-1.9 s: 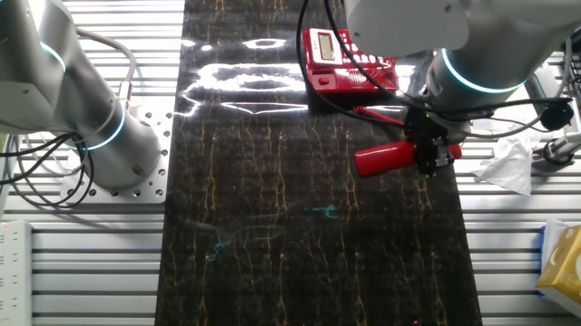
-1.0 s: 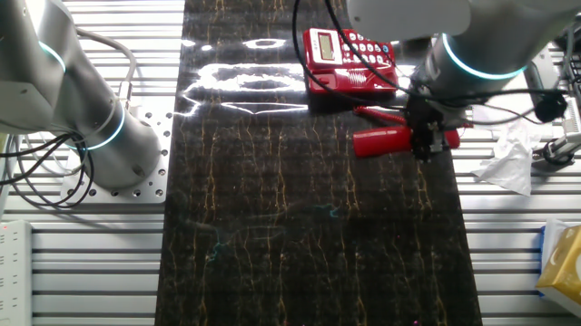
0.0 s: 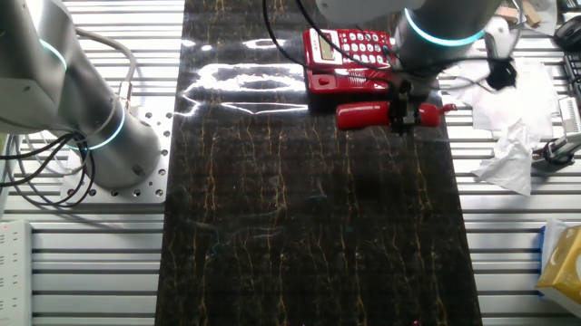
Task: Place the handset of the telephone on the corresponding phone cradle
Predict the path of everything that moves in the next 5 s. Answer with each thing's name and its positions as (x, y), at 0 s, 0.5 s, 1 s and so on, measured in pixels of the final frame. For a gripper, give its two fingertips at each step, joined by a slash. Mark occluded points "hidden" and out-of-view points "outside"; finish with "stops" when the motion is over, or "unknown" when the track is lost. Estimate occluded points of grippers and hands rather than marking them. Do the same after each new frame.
red telephone handset: (389, 114) (383, 102) (378, 95) (373, 86) (370, 79) (370, 73) stops
gripper: (392, 109)/(394, 129) (386, 96)/(387, 116) (381, 88)/(382, 107) (376, 78)/(376, 97) (373, 72)/(373, 90) (373, 65)/(374, 83) (375, 63)/(375, 81) (375, 63)/(376, 81) (372, 66)/(372, 84) stops

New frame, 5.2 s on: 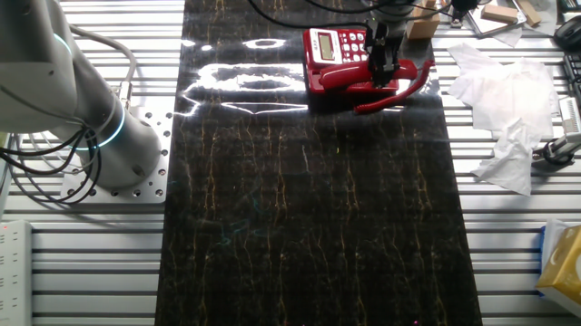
red telephone handset: (369, 72) (368, 72) (368, 72) (368, 72) (367, 73) (360, 66) (357, 64) (357, 66) (358, 67) stops
gripper: (371, 67)/(375, 84) (370, 67)/(375, 84) (370, 67)/(376, 84) (370, 67)/(376, 84) (366, 66)/(371, 83) (358, 58)/(362, 75) (356, 56)/(359, 73) (356, 59)/(359, 76) (361, 61)/(364, 78) stops

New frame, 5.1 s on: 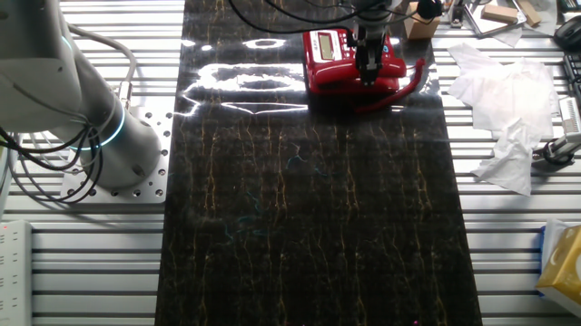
gripper: (363, 65)/(365, 82) (363, 66)/(365, 83) (363, 67)/(365, 83) (362, 67)/(365, 84) (361, 69)/(364, 85) (361, 69)/(363, 85) (361, 69)/(363, 86) (360, 69)/(363, 86) (360, 69)/(364, 86) (361, 58)/(369, 87) (365, 40)/(376, 66)

